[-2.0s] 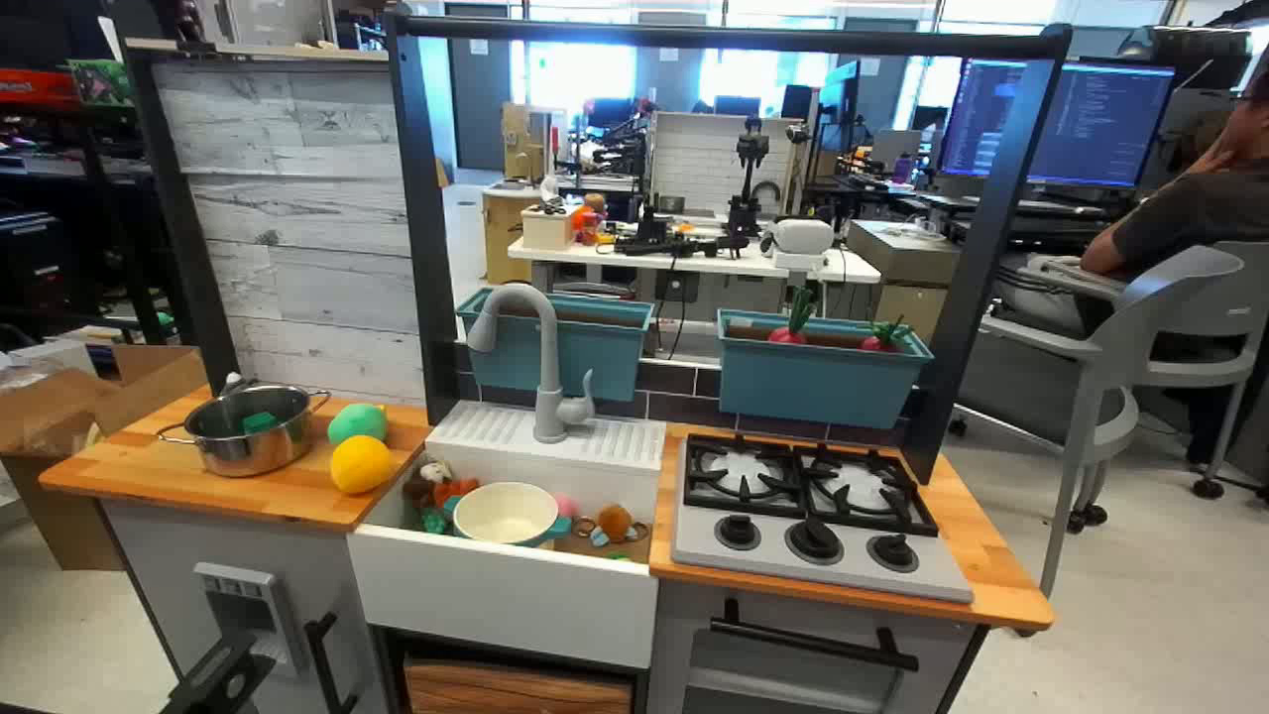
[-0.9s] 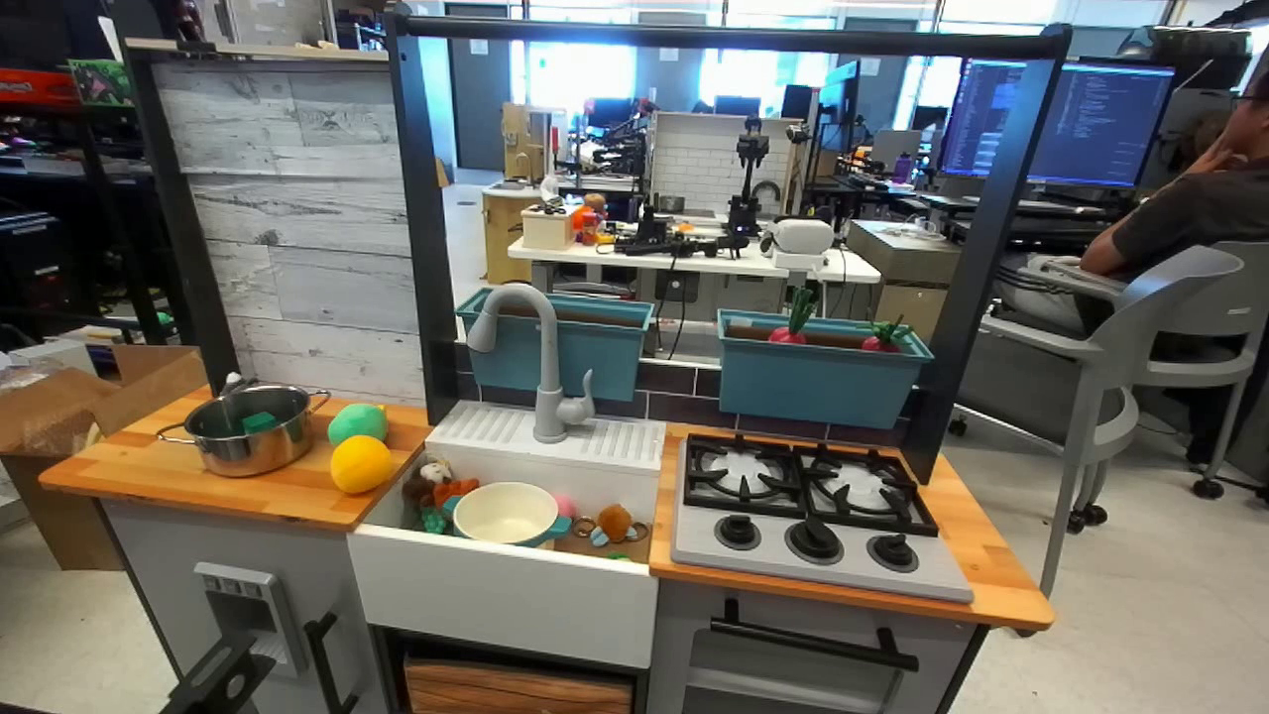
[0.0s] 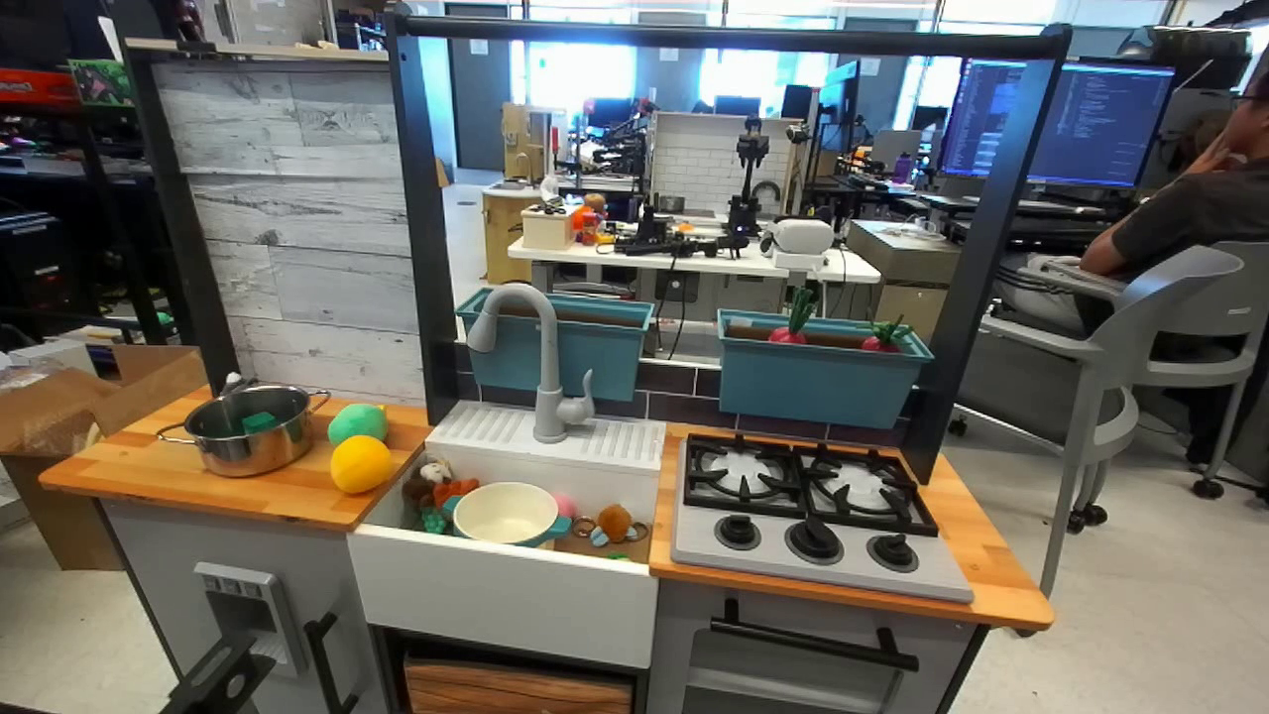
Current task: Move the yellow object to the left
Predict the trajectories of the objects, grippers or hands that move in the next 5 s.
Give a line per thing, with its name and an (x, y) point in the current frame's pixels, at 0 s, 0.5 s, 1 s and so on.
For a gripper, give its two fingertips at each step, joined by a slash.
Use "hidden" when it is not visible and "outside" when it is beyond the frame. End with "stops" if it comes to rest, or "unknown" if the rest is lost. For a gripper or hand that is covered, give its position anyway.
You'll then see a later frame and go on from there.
gripper: outside (99, 19)/outside (260, 149)/(95, 111) (343, 248)/(219, 224) (353, 320)/(249, 304) (369, 375)/(272, 366) (382, 408)/(291, 401) (394, 430)/(309, 423) (411, 438)/(331, 432) (409, 449)/(333, 445) (392, 464)/(344, 462)

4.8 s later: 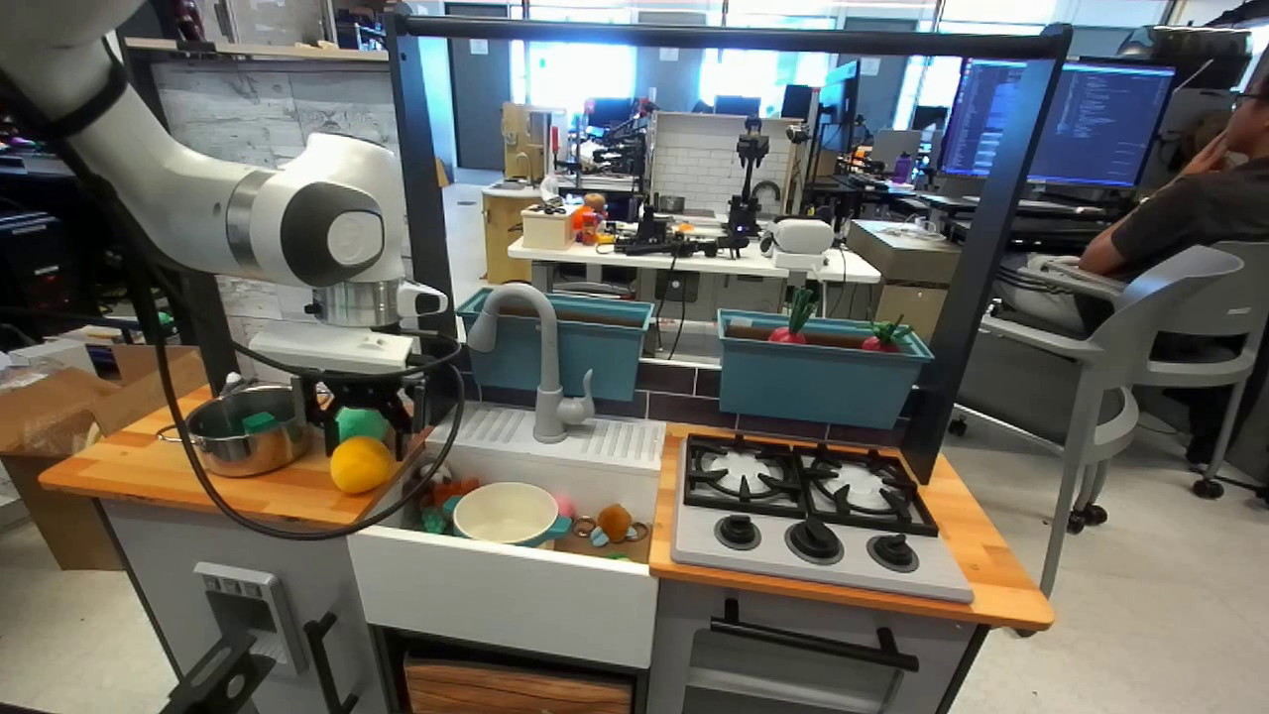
yellow plush lemon: (361, 464) (365, 462) (343, 432) (288, 381) (228, 357) (178, 357) (148, 366) (121, 367) (108, 366) stops
gripper: (400, 458)/(336, 454) (382, 462)/(356, 461) (356, 432)/(340, 431) (306, 381)/(288, 380) (245, 356)/(226, 356) (187, 353)/(167, 355) (166, 364)/(146, 367) (124, 364)/(104, 368) (150, 372)/(130, 376) (134, 379)/(112, 383) (114, 348)/(92, 352)

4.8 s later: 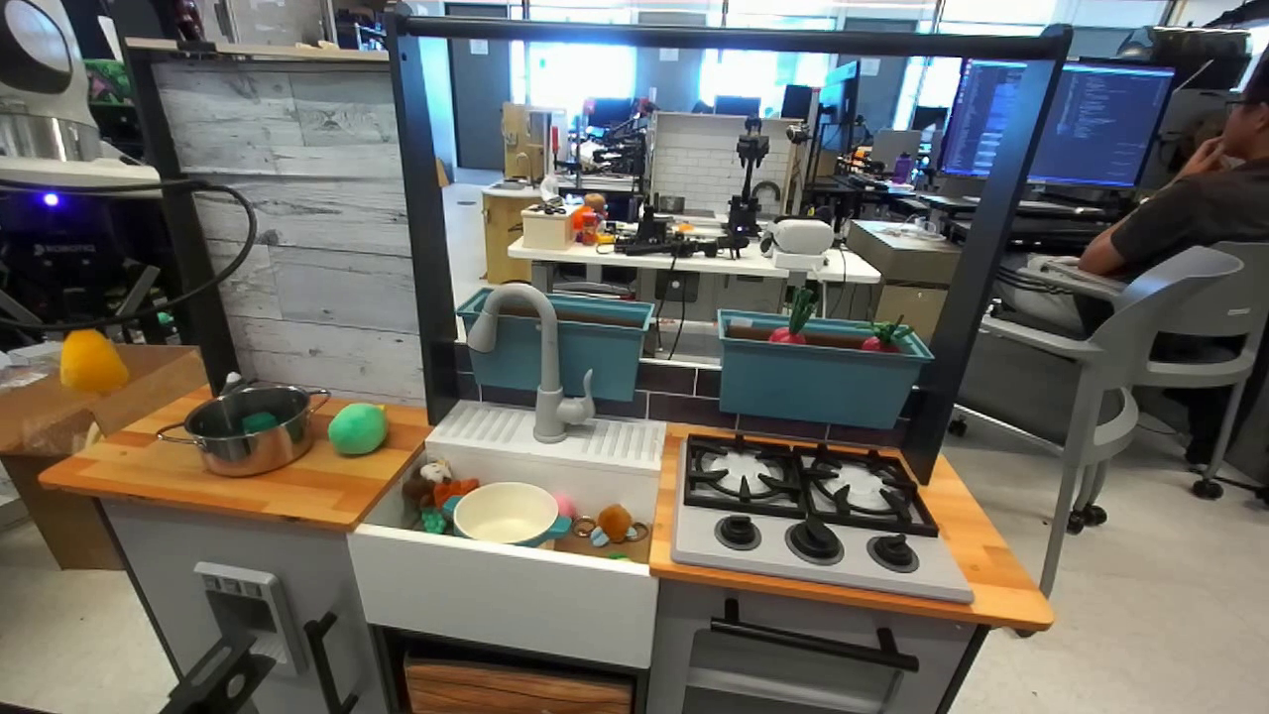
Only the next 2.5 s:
yellow plush lemon: (93, 363) (118, 367) (143, 371) (163, 380) (168, 405) (172, 428)
gripper: (108, 362)/(85, 365) (136, 340)/(116, 344) (162, 349)/(137, 355) (190, 342)/(114, 357) (202, 333)/(111, 352) (205, 332)/(114, 351)

